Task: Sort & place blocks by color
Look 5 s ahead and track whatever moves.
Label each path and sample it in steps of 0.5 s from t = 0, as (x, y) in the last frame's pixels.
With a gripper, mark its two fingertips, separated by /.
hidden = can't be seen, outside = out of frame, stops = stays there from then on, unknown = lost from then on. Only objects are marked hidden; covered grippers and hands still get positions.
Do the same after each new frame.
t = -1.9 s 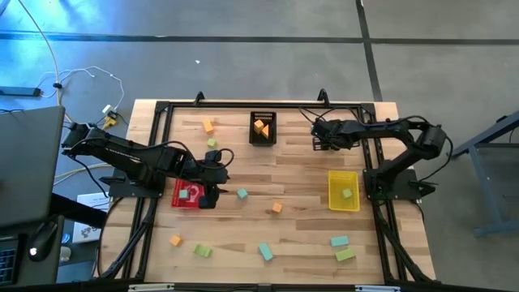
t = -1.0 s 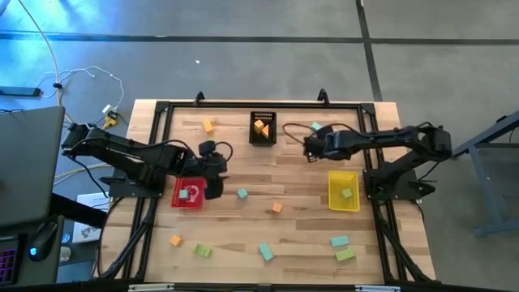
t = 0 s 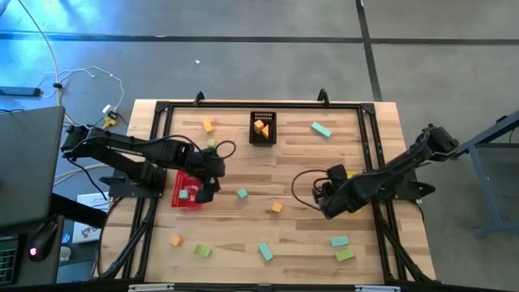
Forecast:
orange cube: (175, 240) (175, 240) (175, 240) (175, 240) hidden hidden hidden hidden hidden (215, 200) (229, 188)
robot's left gripper: (221, 178)/(220, 189) (212, 195)/(209, 206) (193, 207)/(191, 218) (180, 221)/(177, 233) (175, 230)/(171, 241) (176, 235)/(171, 246) (179, 235)/(174, 245) (182, 235)/(180, 241) (199, 222)/(197, 228) (217, 193)/(217, 200) (232, 183)/(232, 190)
robot's right gripper: (326, 185)/(331, 183) (337, 184)/(343, 182) (339, 189)/(346, 189) (334, 191)/(344, 190) (329, 191)/(339, 190) (327, 192)/(337, 191) (327, 192)/(337, 191) (326, 192)/(336, 191) (325, 190)/(334, 189) (317, 189)/(326, 187) (300, 186)/(308, 182)

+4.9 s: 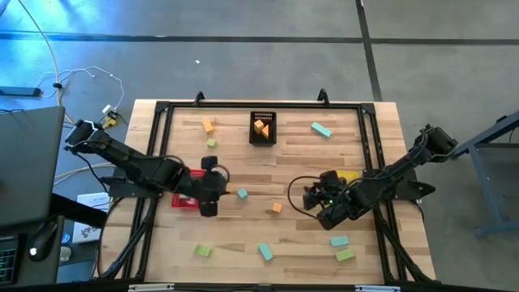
orange cube: (226, 190) (240, 182) (249, 165) (255, 157) (256, 152) (257, 150) (258, 150) (262, 153) (264, 151) (265, 143) (269, 129)
robot's left gripper: (229, 183)/(229, 190) (241, 180)/(241, 185) (251, 166)/(250, 171) (258, 159)/(257, 162) (260, 153)/(259, 157) (261, 152)/(260, 156) (261, 150)/(260, 154) (268, 157)/(266, 160) (268, 151)/(267, 154) (268, 144)/(266, 151) (255, 140)/(256, 149)
robot's right gripper: (304, 187)/(312, 183) (283, 186)/(289, 178) (273, 178)/(277, 167) (265, 172)/(268, 159) (262, 167)/(264, 154) (261, 165)/(264, 152) (259, 164)/(261, 151) (257, 160)/(260, 148) (257, 156)/(259, 149) (259, 147)/(261, 140) (266, 126)/(269, 121)

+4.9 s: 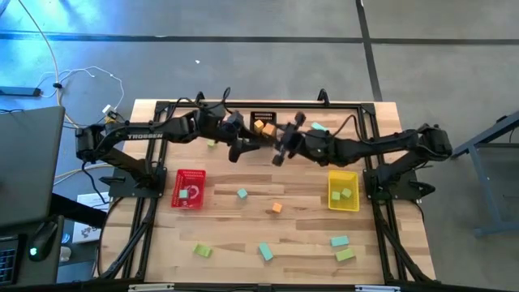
orange cube: (269, 130) (267, 127) (266, 124) (267, 124) (266, 128) (259, 138) hidden hidden (258, 140) stops
green cube: (212, 143) (212, 143) (212, 143) (212, 143) hidden hidden hidden hidden hidden hidden (240, 166)
robot's left gripper: (258, 138)/(259, 147) (236, 131)/(240, 141) (219, 131)/(225, 141) (211, 135)/(218, 143) (205, 139)/(213, 147) (203, 137)/(211, 144) (206, 139)/(214, 146) (207, 141)/(214, 148) (211, 143)/(213, 147) (218, 148)/(220, 153) (233, 164)/(234, 168)
robot's right gripper: (264, 131)/(267, 125) (267, 118)/(271, 115) (261, 126)/(265, 123) (263, 128)/(267, 126) (262, 131)/(266, 128) (260, 131)/(267, 126) (250, 130)/(258, 123) (250, 135)/(257, 126) (260, 155)/(266, 145) (270, 170)/(278, 160) (267, 177)/(274, 166)

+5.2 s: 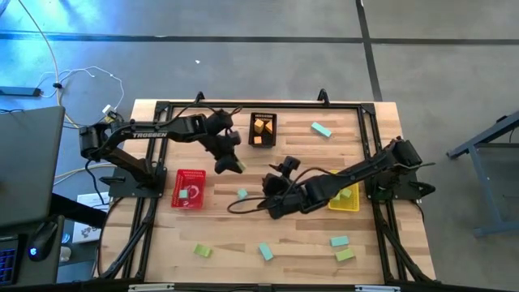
green cube: (240, 166) (248, 168) (253, 168) (254, 169) (259, 168) hidden hidden hidden hidden hidden hidden
robot's left gripper: (241, 168)/(241, 171) (250, 172)/(249, 174) (256, 172)/(254, 174) (256, 171)/(254, 174) (257, 165)/(255, 172) (251, 157)/(250, 166) (242, 155)/(243, 164) (232, 177)/(232, 186) (232, 192)/(228, 201) (237, 186)/(231, 195) (243, 182)/(236, 192)
robot's right gripper: (263, 177)/(269, 165) (251, 178)/(256, 165) (248, 173)/(253, 161) (249, 170)/(251, 165) (256, 170)/(259, 164) (277, 178)/(280, 174) (312, 184)/(316, 181) (332, 187)/(337, 185) (346, 190)/(351, 188) (341, 188)/(352, 184) (341, 187)/(352, 183)

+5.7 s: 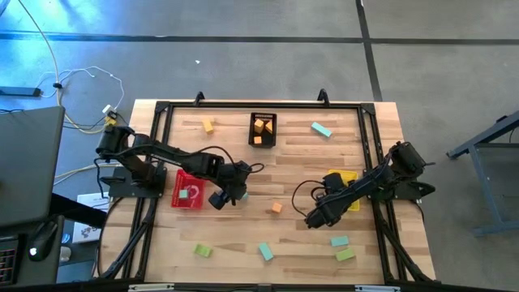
robot's left gripper: (245, 188)/(238, 198) (248, 191)/(240, 200) (245, 194)/(243, 198) (237, 195)/(234, 199) (217, 189)/(215, 194) (193, 182)/(194, 188) (186, 180)/(187, 185) (190, 178)/(192, 188) (189, 177)/(192, 189) (194, 176)/(195, 189) (195, 173)/(196, 186)
robot's right gripper: (340, 187)/(352, 183) (340, 187)/(351, 184) (326, 185)/(338, 182) (300, 191)/(310, 185) (278, 197)/(287, 188) (274, 201)/(281, 191) (272, 210)/(278, 199) (273, 212)/(278, 202) (274, 212)/(278, 204) (273, 205)/(276, 201) (259, 177)/(262, 173)

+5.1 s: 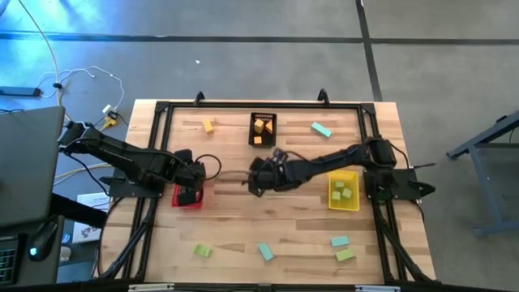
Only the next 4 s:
robot's left gripper: (195, 174)/(196, 187) (197, 181)/(197, 194) (199, 202)/(195, 215) (195, 218)/(190, 232) (195, 228)/(188, 242) (198, 237)/(192, 251) (198, 241)/(193, 254) (201, 240)/(196, 252) (202, 242)/(202, 244)
robot's right gripper: (257, 168)/(260, 164) (260, 139)/(263, 136) (260, 133)/(266, 129) (258, 134)/(264, 129) (252, 149)/(258, 144) (251, 153)/(257, 148) (252, 154)/(258, 148) (251, 158)/(257, 152) (250, 188)/(254, 181)

